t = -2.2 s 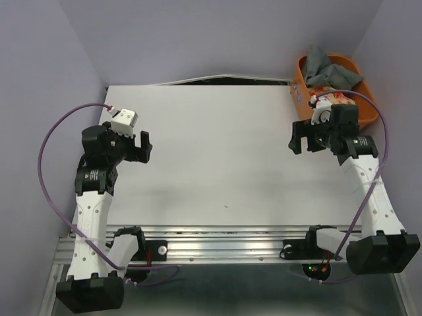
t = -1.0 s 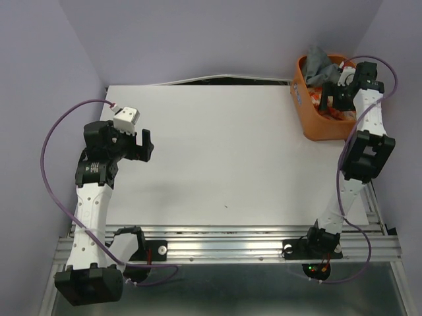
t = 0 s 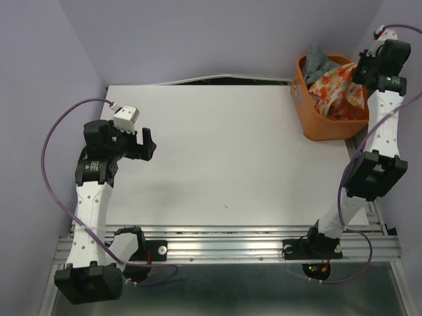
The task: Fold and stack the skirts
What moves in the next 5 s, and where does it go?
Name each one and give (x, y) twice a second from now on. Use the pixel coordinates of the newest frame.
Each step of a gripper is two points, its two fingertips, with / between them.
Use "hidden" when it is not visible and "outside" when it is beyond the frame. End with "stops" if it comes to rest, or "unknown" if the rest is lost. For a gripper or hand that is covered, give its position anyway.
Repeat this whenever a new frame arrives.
orange floral skirt: (338, 92) (326, 73) (296, 93) (260, 126) (229, 154) (229, 154) (229, 154) (226, 153) (221, 147) (217, 142) (216, 140)
robot's left gripper: (134, 139)/(156, 145) (133, 125)/(155, 131) (139, 121)/(160, 130) (154, 136)/(169, 151) (197, 142)/(202, 161) (228, 134)/(223, 147) (230, 150)/(222, 159) (235, 135)/(235, 135) (220, 96)/(220, 96) (217, 99)/(217, 99) (212, 96)/(212, 96)
robot's right gripper: (356, 72)/(356, 72) (380, 11)/(380, 11) (273, 76)/(273, 76) (226, 135)/(226, 135) (216, 118)/(231, 117) (262, 163)/(276, 166) (265, 165)/(275, 168) (267, 168)/(278, 166) (264, 161)/(272, 152) (256, 157)/(264, 153) (260, 154)/(260, 154)

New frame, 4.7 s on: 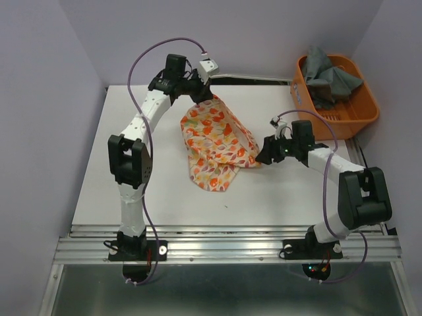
orange floral skirt: (216, 142) (218, 137) (227, 124) (218, 152) (218, 160) (220, 153) (220, 153) (218, 166) (216, 177) stops
robot's left gripper: (214, 97)/(214, 97) (208, 94)/(208, 94) (181, 90)/(181, 90) (171, 126)/(171, 126) (175, 105)/(186, 108) (166, 114)/(177, 117) (170, 136)/(178, 140) (172, 156)/(172, 156) (163, 146)/(168, 154) (187, 109)/(190, 117) (198, 129)/(197, 138)
robot's right gripper: (255, 159)/(262, 156) (265, 145)/(265, 145) (286, 85)/(286, 85) (285, 106)/(285, 106) (260, 119)/(267, 114) (266, 114)/(278, 109) (256, 115)/(266, 109) (255, 138)/(261, 133) (258, 147)/(266, 139) (258, 126)/(261, 116) (258, 150)/(256, 138)

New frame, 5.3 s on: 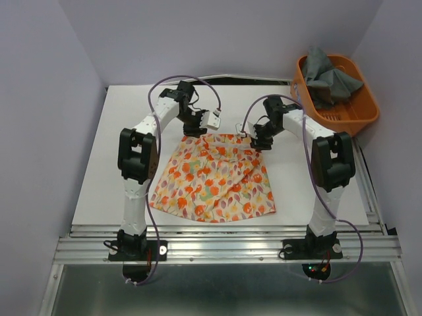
orange floral skirt: (216, 179) (216, 179) (213, 176) (207, 170) (203, 167) (203, 167) (203, 167) (207, 148) (211, 109) (209, 98) (207, 136)
robot's left gripper: (203, 129)/(201, 138) (205, 138)/(203, 145) (201, 140)/(201, 140) (186, 119)/(186, 119) (180, 106)/(183, 116) (155, 100)/(166, 110) (172, 117)/(180, 121) (174, 113)/(174, 113) (160, 54)/(160, 54) (160, 95)/(160, 95) (157, 146)/(160, 162)
robot's right gripper: (256, 151)/(254, 141) (256, 152)/(254, 142) (257, 153)/(255, 143) (258, 151)/(257, 137) (253, 130)/(260, 118) (241, 133)/(249, 132) (243, 134)/(244, 134) (252, 127)/(252, 127) (258, 63)/(258, 63) (252, 102)/(252, 102) (261, 165)/(263, 143)

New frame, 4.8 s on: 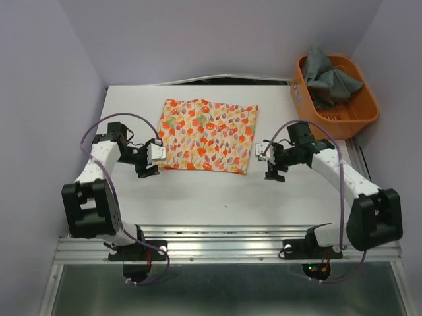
orange floral skirt: (207, 136) (207, 136) (207, 136) (207, 137) (208, 142) (210, 147) (212, 147) (218, 147) stops
robot's left gripper: (159, 157)/(160, 173) (155, 132)/(159, 145) (155, 154)/(152, 171) (161, 162)/(161, 164) (192, 178)/(181, 193) (180, 120)/(184, 133) (166, 134)/(170, 138) (187, 154)/(195, 166) (177, 169)/(177, 185) (175, 175)/(175, 190) (177, 183)/(177, 183)
robot's right gripper: (263, 178)/(262, 157) (250, 154)/(252, 140) (250, 177)/(244, 163) (242, 171)/(242, 171) (265, 156)/(262, 141) (242, 122)/(248, 111) (239, 140)/(245, 133) (237, 127)/(243, 118) (256, 156)/(258, 144) (259, 189)/(258, 177) (256, 182)/(256, 182)

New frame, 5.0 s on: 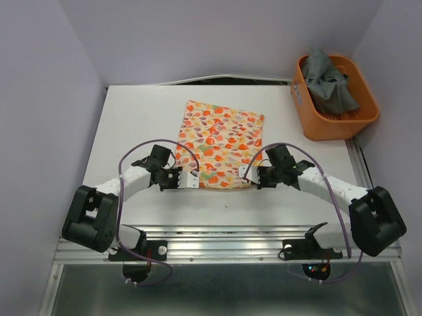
orange floral skirt: (220, 147) (219, 145) (218, 142) (218, 142) (218, 142) (218, 141) (217, 142) (224, 162) stops
robot's left gripper: (177, 183)/(177, 183) (182, 162)/(182, 162) (174, 145)/(176, 156) (175, 142)/(181, 150) (176, 147)/(182, 150) (178, 143)/(178, 143) (171, 169)/(171, 170) (166, 178)/(166, 199) (187, 176)/(187, 184) (187, 183)/(186, 195) (198, 193)/(195, 203)
robot's right gripper: (256, 182)/(256, 182) (255, 170)/(255, 170) (255, 155)/(255, 155) (255, 158)/(255, 158) (255, 158)/(255, 158) (255, 158)/(255, 158) (257, 159)/(257, 159) (262, 202)/(260, 195) (268, 205)/(263, 189) (266, 181)/(268, 169) (254, 193)/(255, 187)

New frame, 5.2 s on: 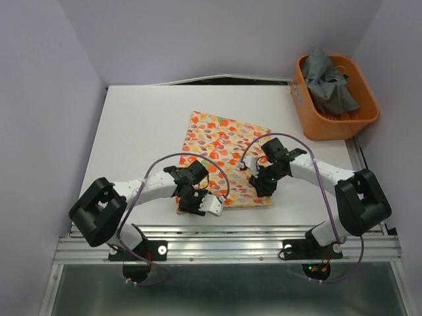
orange floral skirt: (224, 162) (224, 162) (224, 162) (222, 160) (220, 156) (220, 153) (219, 154) (219, 155) (220, 155) (221, 157) (218, 166)
robot's left gripper: (196, 203)/(192, 212) (197, 188)/(193, 204) (191, 148)/(197, 158) (187, 138)/(195, 144) (172, 135)/(181, 151) (180, 199)/(180, 214) (184, 202)/(183, 208) (183, 205)/(183, 207) (182, 199)/(182, 199) (177, 191)/(177, 191) (180, 163)/(180, 163)
robot's right gripper: (258, 196)/(259, 191) (263, 194)/(264, 185) (245, 163)/(250, 154) (239, 150)/(244, 143) (254, 153)/(260, 139) (271, 206)/(271, 192) (264, 195)/(265, 186) (264, 198)/(263, 188) (264, 190)/(264, 190) (266, 187)/(266, 187) (261, 178)/(261, 178)

